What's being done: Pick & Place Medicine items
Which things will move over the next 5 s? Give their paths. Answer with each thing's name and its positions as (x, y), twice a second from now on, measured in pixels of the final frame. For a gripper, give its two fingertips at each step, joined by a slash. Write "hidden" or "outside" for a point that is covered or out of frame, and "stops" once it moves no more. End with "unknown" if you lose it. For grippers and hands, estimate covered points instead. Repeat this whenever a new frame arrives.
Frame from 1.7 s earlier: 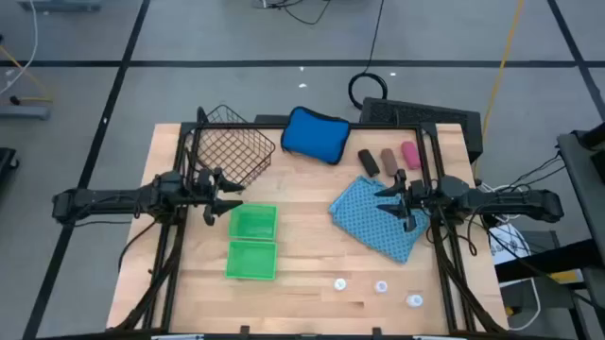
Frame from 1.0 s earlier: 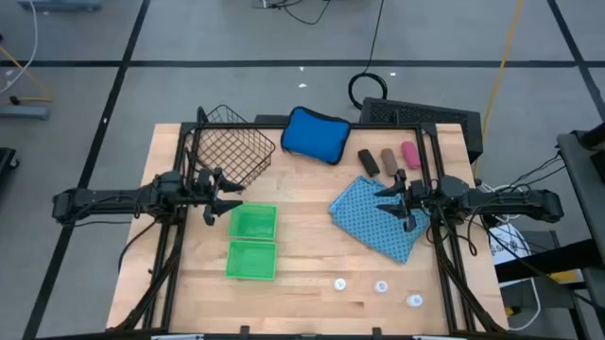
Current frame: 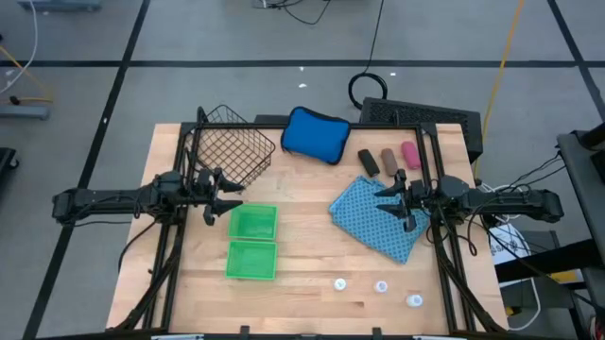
robot's right gripper: (375, 207)/(374, 197) (375, 207)/(374, 197) (375, 207)/(374, 197) (375, 207)/(374, 197) (375, 207)/(374, 197) (375, 207)/(374, 197) (375, 207)/(374, 197) (375, 207)/(374, 197) (375, 207)/(374, 197) (378, 203)/(375, 195) (378, 182)/(378, 176)

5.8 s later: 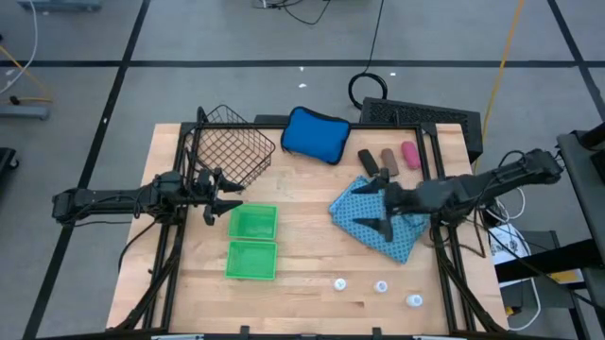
light blue dotted cloth: (379, 219) (373, 219) (368, 219) (364, 222) (361, 226) (348, 210) (346, 205) (354, 208) (355, 217) (340, 217) (340, 206)
robot's left gripper: (245, 190)/(244, 202) (245, 190)/(244, 202) (245, 190)/(244, 202) (245, 190)/(244, 202) (245, 190)/(244, 202) (245, 190)/(244, 202) (245, 189)/(243, 202) (235, 175)/(230, 186) (236, 168)/(232, 178) (265, 185)/(267, 194) (304, 186)/(312, 201)
robot's right gripper: (351, 218)/(351, 192) (373, 221)/(379, 201) (371, 232)/(378, 215) (379, 228)/(384, 219) (371, 230)/(372, 228) (353, 211)/(353, 209) (353, 208)/(353, 206) (360, 220)/(359, 218) (363, 224)/(362, 221) (343, 218)/(343, 215) (340, 199)/(340, 197)

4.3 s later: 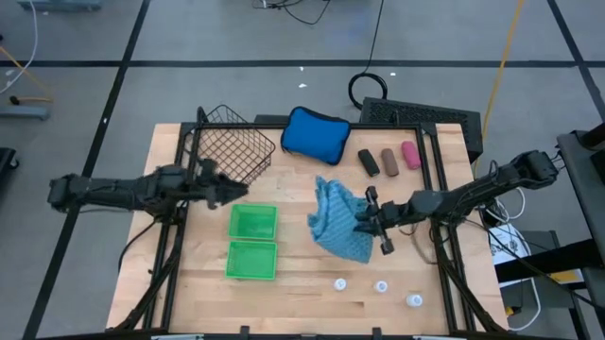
light blue dotted cloth: (340, 222) (340, 210) (340, 199) (339, 187) (335, 187) (311, 170) (270, 146) (256, 145) (242, 144) (233, 148) (227, 152)
robot's left gripper: (251, 187)/(250, 192) (291, 182)/(297, 196) (305, 181)/(316, 195) (319, 185)/(329, 200) (323, 185)/(326, 190) (304, 171)/(304, 171) (236, 134)/(236, 134) (199, 122)/(199, 122) (238, 139)/(238, 139) (226, 141)/(226, 141) (211, 137)/(211, 137)
robot's right gripper: (347, 225)/(346, 222) (341, 204)/(341, 202) (339, 198)/(340, 196) (339, 196)/(339, 194) (339, 197)/(340, 195) (342, 197)/(347, 180) (350, 197)/(356, 174) (346, 191)/(353, 170) stops

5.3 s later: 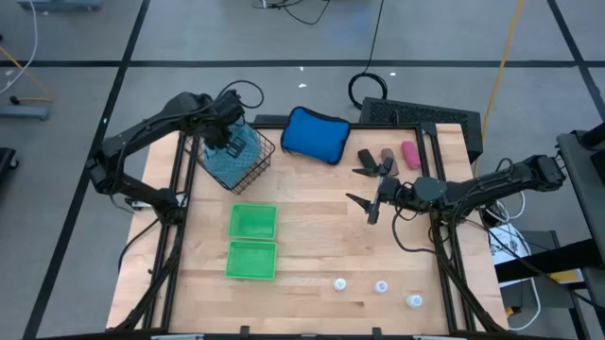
black wire basket: (230, 149) (230, 149) (230, 149) (230, 149) (230, 149) (230, 149) (235, 152) (243, 156) stops
robot's left gripper: (222, 141)/(222, 141) (235, 144)/(235, 144) (228, 135)/(229, 136) (211, 132)/(216, 137) (202, 122)/(214, 135) (222, 147)/(236, 156) (235, 166)/(248, 174) (239, 153)/(251, 162) (225, 145)/(233, 156) (266, 186)/(270, 195) (268, 195)/(278, 206)

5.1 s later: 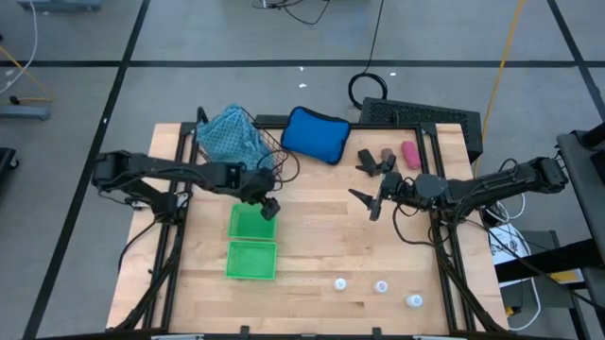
light blue dotted cloth: (234, 147) (227, 145) (221, 143) stops
black wire basket: (242, 152) (235, 150) (229, 149) stops
pink bandage roll: (410, 155) (410, 155) (410, 155) (410, 155) (410, 155) hidden hidden hidden hidden hidden (335, 189)
robot's left gripper: (267, 194)/(277, 205) (264, 181)/(276, 191) (266, 169)/(278, 178) (280, 159)/(288, 173) (238, 163)/(240, 183) (238, 161)/(242, 179) (245, 165)/(250, 183) (248, 167)/(252, 185) (248, 167)/(253, 185) (257, 168)/(262, 185) (289, 178)/(292, 195)
robot's right gripper: (349, 187)/(356, 167) (349, 187)/(356, 167) (349, 187)/(356, 167) (351, 185)/(359, 165) (384, 159)/(400, 149) (404, 158)/(422, 153) (404, 164)/(421, 159) (401, 164)/(411, 160) (401, 157)/(405, 156) (365, 165)/(367, 162) (336, 203)/(337, 199)

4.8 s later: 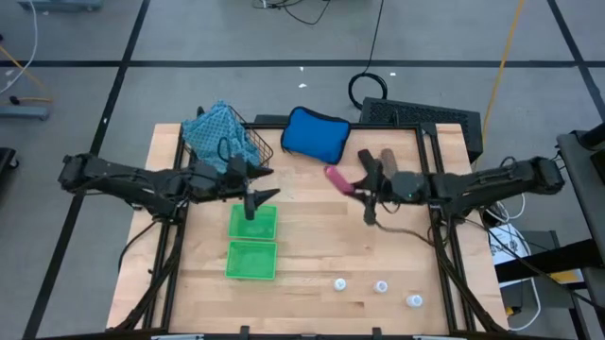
pink bandage roll: (339, 180) (328, 203) (323, 212) (323, 212) (323, 212) (299, 206) (270, 215) (256, 215) (254, 213) (255, 219) (256, 229)
robot's left gripper: (276, 171)/(281, 188) (304, 188)/(306, 207) (317, 198)/(316, 219) (319, 198)/(318, 218) (322, 207)/(321, 214) (293, 201)/(293, 204) (260, 217)/(261, 219) (250, 212)/(251, 214) (250, 212)/(251, 213) (249, 206)/(255, 212) (249, 204)/(255, 211)
robot's right gripper: (343, 191)/(344, 187) (331, 217)/(331, 212) (329, 222)/(329, 217) (329, 221)/(329, 217) (329, 225)/(329, 220) (342, 223)/(340, 209) (348, 221)/(346, 207) stops

